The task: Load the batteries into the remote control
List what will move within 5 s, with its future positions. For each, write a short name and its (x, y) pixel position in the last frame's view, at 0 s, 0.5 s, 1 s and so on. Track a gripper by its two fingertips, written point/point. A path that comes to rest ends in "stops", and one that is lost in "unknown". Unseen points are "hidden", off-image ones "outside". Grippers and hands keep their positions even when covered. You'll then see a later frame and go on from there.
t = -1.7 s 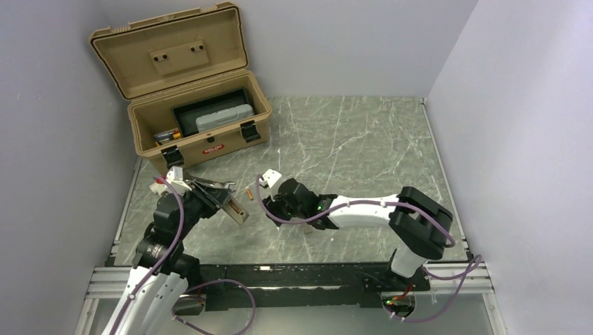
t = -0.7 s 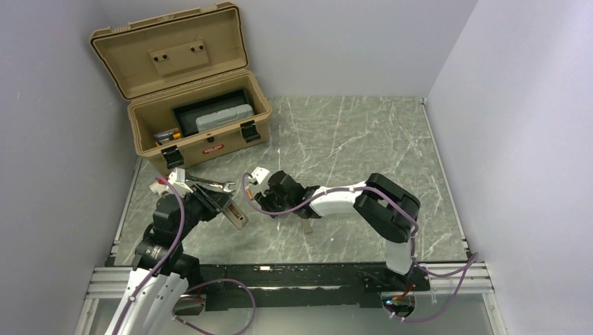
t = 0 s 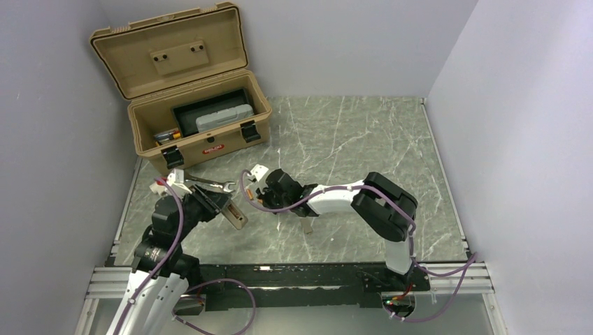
beige remote control: (231, 211) (234, 214) (241, 217) (256, 222) (267, 220) (268, 214) (268, 211) stops
orange battery: (261, 203) (280, 215) (293, 229) (295, 234) (298, 234) (291, 226) (282, 218) (277, 215) (273, 212) stops
robot's left gripper: (225, 196)/(229, 194) (226, 198)/(230, 196) (236, 201)/(239, 199) (251, 201)/(253, 200) (268, 203)/(270, 204) (269, 199)/(271, 200) (267, 195)/(269, 195) stops
robot's right gripper: (265, 203)/(265, 203) (279, 197)/(280, 196) (299, 234)/(299, 234) (303, 245)/(303, 244) (301, 234)/(301, 233) (301, 226)/(301, 225) (285, 219)/(285, 218) (277, 211)/(278, 210) stops

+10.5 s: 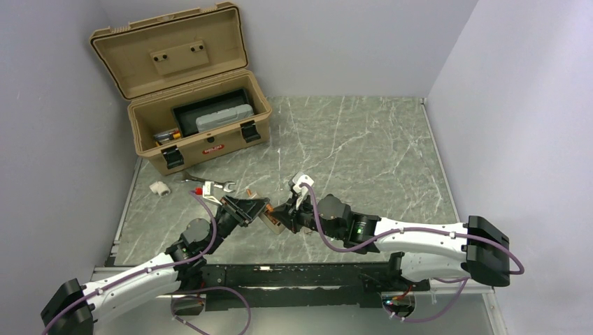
robot's right gripper: (271, 211)/(272, 210) (270, 212)/(272, 210) (270, 212)/(271, 211) (269, 214)/(270, 212) (269, 214)/(270, 213) (269, 215)/(271, 212) (268, 216)/(272, 211) (268, 216)/(273, 209) stops

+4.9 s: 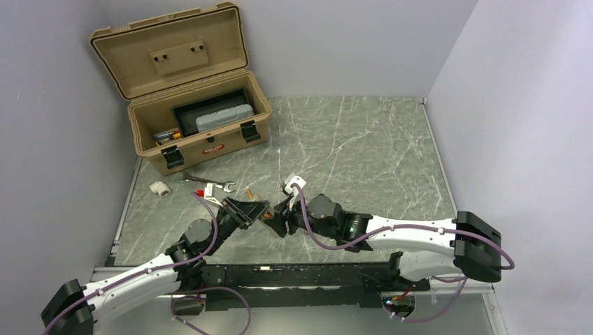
beige remote control: (265, 216) (266, 216) (266, 217) (268, 219) (271, 225) (274, 229) stops
orange battery: (269, 217) (271, 220) (272, 222) (274, 225) (274, 229) (276, 233) (278, 237) (279, 236) (280, 235) (279, 235) (274, 242)
robot's left gripper: (266, 202)/(268, 201) (266, 202)/(268, 201) (266, 202)/(268, 201) (267, 203)/(268, 202) (272, 211)/(273, 210) (279, 217)/(280, 218) (280, 217)/(281, 218) (283, 219)/(284, 219) (283, 218)/(284, 219) (283, 218)/(284, 219) (280, 214)/(282, 216)
robot's right gripper: (264, 220)/(273, 208) (266, 215)/(272, 209) (265, 216)/(273, 208) (267, 214)/(271, 209) (272, 213)/(281, 201) (281, 232)/(290, 215) (281, 241)/(290, 227) (277, 241)/(283, 231) (277, 238)/(280, 233) stops

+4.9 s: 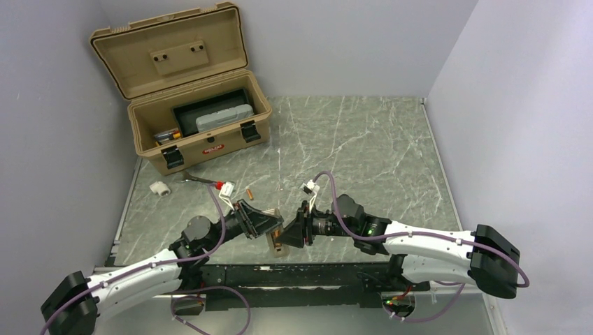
beige remote control: (276, 232) (272, 235) (273, 233) (278, 232) (275, 233) (275, 233) (273, 232) (255, 229) (235, 219) (227, 211) (225, 212)
orange battery: (277, 236) (258, 268) (256, 262) (256, 262) (256, 262) (256, 262) (256, 262) (256, 262) (256, 262) (256, 262) hidden
robot's left gripper: (281, 217)/(283, 218) (278, 211)/(280, 212) (279, 209)/(281, 210) (277, 207)/(278, 207) (275, 206)/(276, 207) (274, 204)/(275, 205) (273, 205)/(274, 205) (246, 202)/(248, 201) (231, 198)/(235, 196) (215, 188)/(219, 186) (216, 190)/(221, 187)
robot's right gripper: (276, 239)/(279, 234) (276, 238)/(276, 238) (276, 237)/(280, 232) (273, 235)/(278, 230) (272, 237)/(276, 232) (270, 236)/(274, 232) (270, 237)/(276, 229) (279, 233)/(287, 223) (271, 262)/(278, 251) (253, 261)/(259, 254) (257, 268)/(264, 259)

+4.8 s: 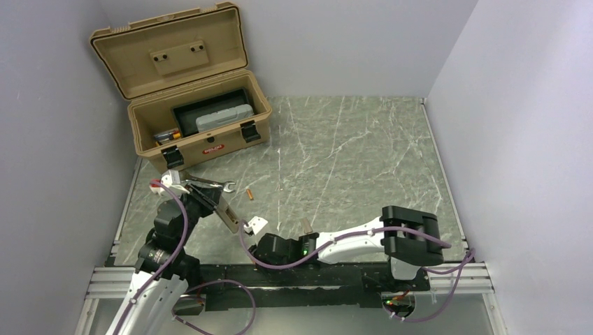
beige remote control: (225, 212) (225, 212) (225, 213) (224, 214) (228, 217) (236, 221) (241, 222) (245, 220) (247, 219) (249, 218) (258, 221)
orange battery: hidden hidden hidden hidden hidden (283, 258) (276, 246) (266, 226) (260, 213) (258, 207) (269, 192)
robot's left gripper: (216, 189)/(220, 187) (216, 189)/(221, 187) (216, 191)/(220, 189) (215, 191)/(219, 188) (221, 193)/(225, 192) (235, 195)/(239, 195) (243, 197)/(245, 198) (241, 195)/(243, 195) (238, 195)/(239, 193) (240, 193)/(241, 192) (257, 196)/(259, 195)
robot's right gripper: (257, 266)/(263, 259) (255, 268)/(263, 259) (254, 266)/(259, 261) (256, 266)/(258, 264) (277, 245)/(278, 243) (285, 254)/(286, 251) (287, 264)/(287, 261) (272, 241)/(273, 239) (256, 215)/(257, 214) (256, 213)/(258, 212) (271, 198)/(272, 197)

